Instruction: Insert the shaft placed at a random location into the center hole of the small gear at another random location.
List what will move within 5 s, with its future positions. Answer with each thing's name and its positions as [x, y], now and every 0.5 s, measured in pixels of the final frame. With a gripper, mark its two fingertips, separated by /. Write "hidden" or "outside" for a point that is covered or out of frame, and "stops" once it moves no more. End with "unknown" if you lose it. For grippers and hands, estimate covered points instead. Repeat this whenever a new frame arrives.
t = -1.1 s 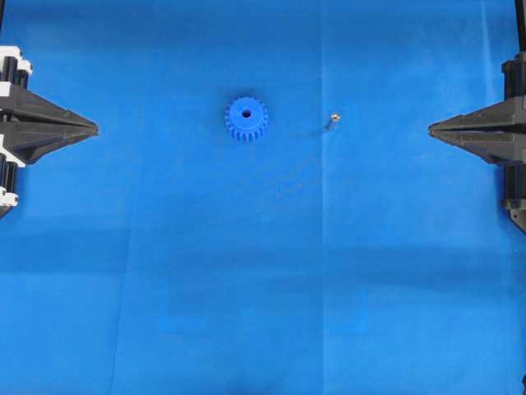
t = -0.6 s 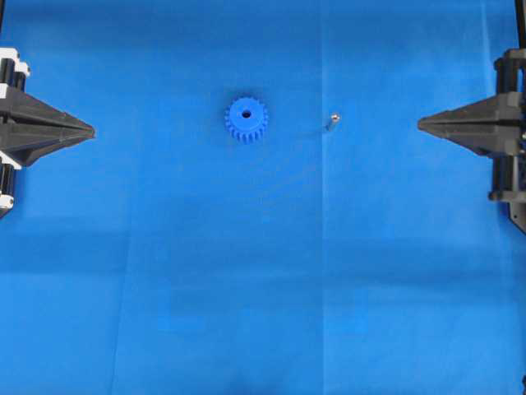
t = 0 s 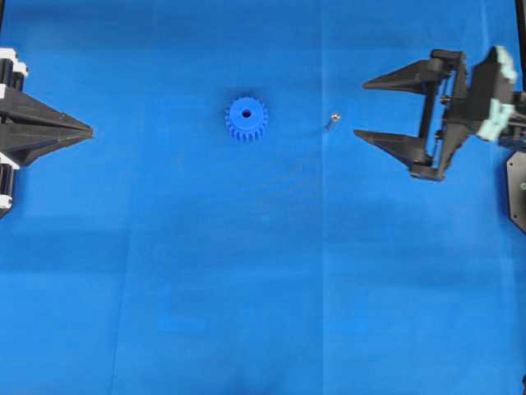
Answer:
small metal shaft: [333, 121] [333, 121] [333, 121] [333, 121] [333, 116] [335, 105] [283, 98] [260, 101] [250, 105] [245, 110] [246, 113]
robot's right gripper: [349, 130]/[359, 85] [318, 128]/[331, 90] [318, 128]/[331, 95] [322, 117]/[324, 113] [326, 108]/[328, 104] [330, 102]/[332, 97] [270, 95]/[271, 90] [224, 93]/[225, 88] [226, 97]/[228, 93] [228, 106]/[230, 102] [230, 110]/[232, 106]

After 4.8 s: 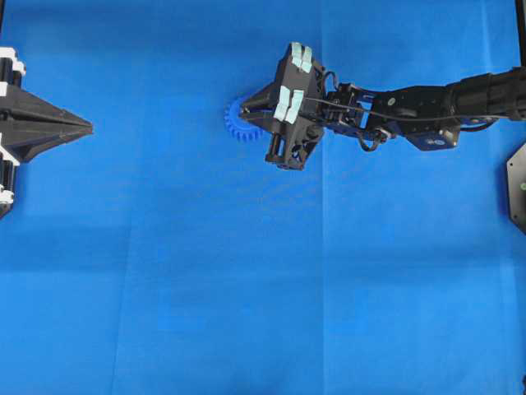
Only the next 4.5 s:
robot's right gripper: [230, 110]/[231, 106] [230, 111]/[232, 107] [223, 131]/[238, 91] [221, 117]/[236, 76] [225, 111]/[240, 68] [279, 116]/[292, 72] [332, 124]/[344, 78] stops

